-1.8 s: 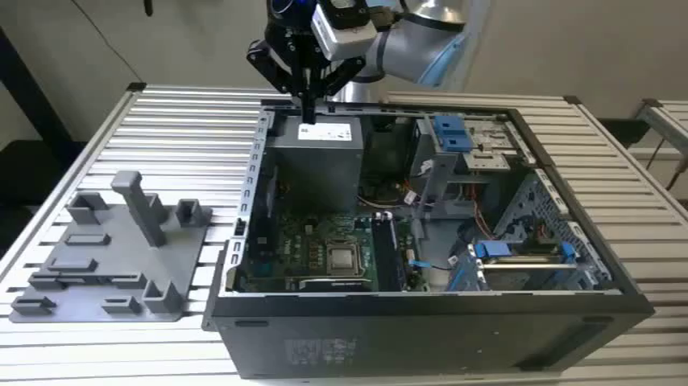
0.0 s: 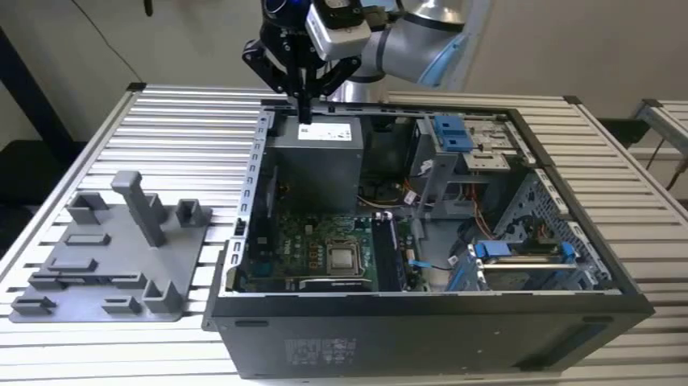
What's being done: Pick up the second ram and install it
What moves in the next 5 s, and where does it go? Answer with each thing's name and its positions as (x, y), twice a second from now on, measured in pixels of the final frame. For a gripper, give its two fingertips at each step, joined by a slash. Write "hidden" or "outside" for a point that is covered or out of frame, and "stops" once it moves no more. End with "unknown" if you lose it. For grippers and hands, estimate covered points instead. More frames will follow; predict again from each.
gripper: (306, 119)/(305, 119) (303, 119)/(302, 119) (298, 119)/(297, 119) (294, 119)/(294, 119) (293, 119)/(292, 119) stops

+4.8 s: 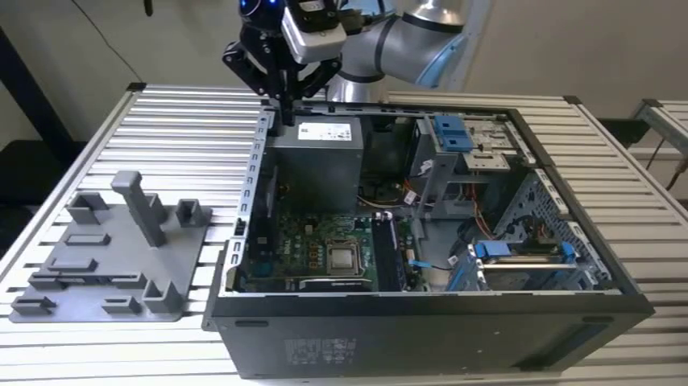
gripper: (288, 121)/(288, 121) (287, 122)/(287, 122) (286, 122)/(286, 122) (285, 122)/(285, 122) (284, 123)/(283, 123) (281, 123)/(281, 123) (276, 123)/(276, 123) (273, 123)/(272, 123) (270, 123)/(270, 123) stops

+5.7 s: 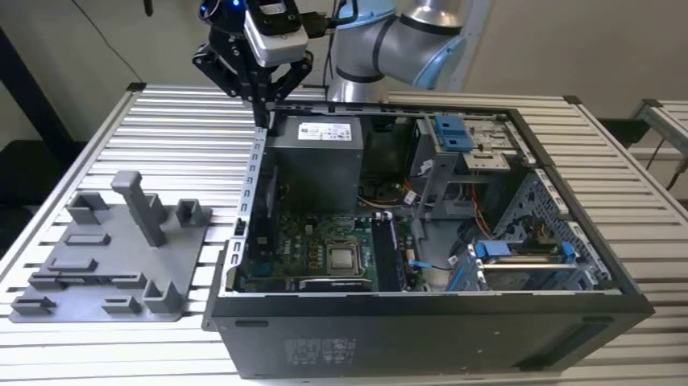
gripper: (263, 123)/(263, 123) (260, 123)/(259, 123) (259, 123)/(258, 123) (259, 123)/(258, 123) (257, 123)/(256, 123) (251, 123)/(251, 123) (245, 123)/(245, 123) (239, 124)/(238, 124) (228, 124)/(228, 124) (219, 124)/(219, 124) (211, 124)/(211, 124)

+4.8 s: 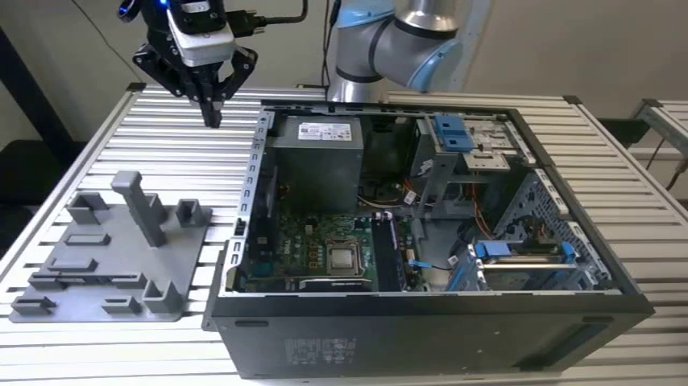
gripper: (214, 124)/(214, 124) (207, 124)/(207, 124) (201, 124)/(201, 124) (194, 124)/(194, 124) (186, 125)/(186, 124) (179, 125)/(178, 125) (171, 125)/(170, 125) (162, 125)/(161, 125) (153, 125)/(153, 125) (144, 125)/(144, 125) (132, 126)/(131, 126)

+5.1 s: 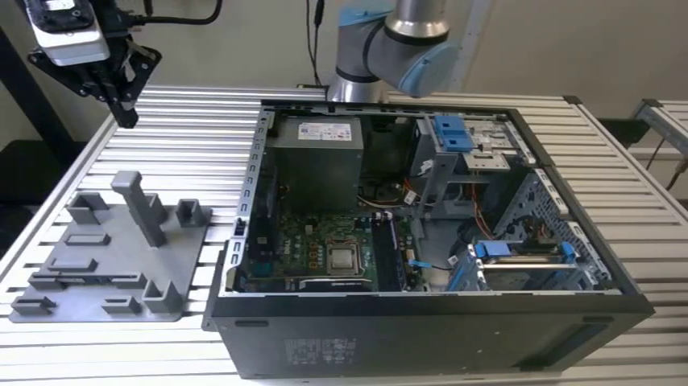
gripper: (129, 126)/(129, 126) (116, 126)/(116, 126) (103, 126)/(103, 126) (91, 126)/(90, 126) (78, 127)/(77, 127) (67, 127)/(66, 127) (54, 127)/(53, 127) (46, 129)/(46, 129) (40, 137)/(39, 137) (33, 146)/(32, 146) (24, 157)/(23, 156)

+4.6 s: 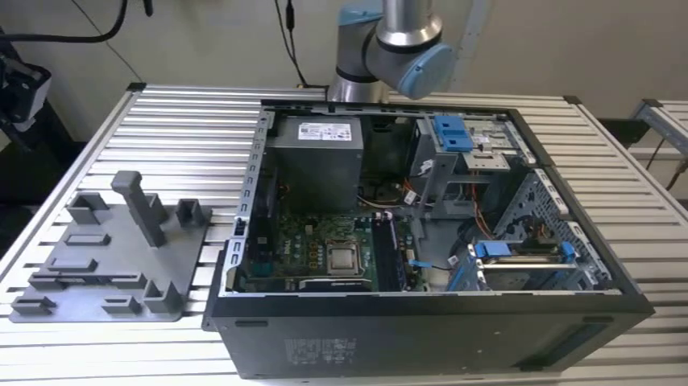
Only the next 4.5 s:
gripper: (31, 148)/(31, 148) (22, 159)/(21, 159) (10, 173)/(10, 173) outside outside stops

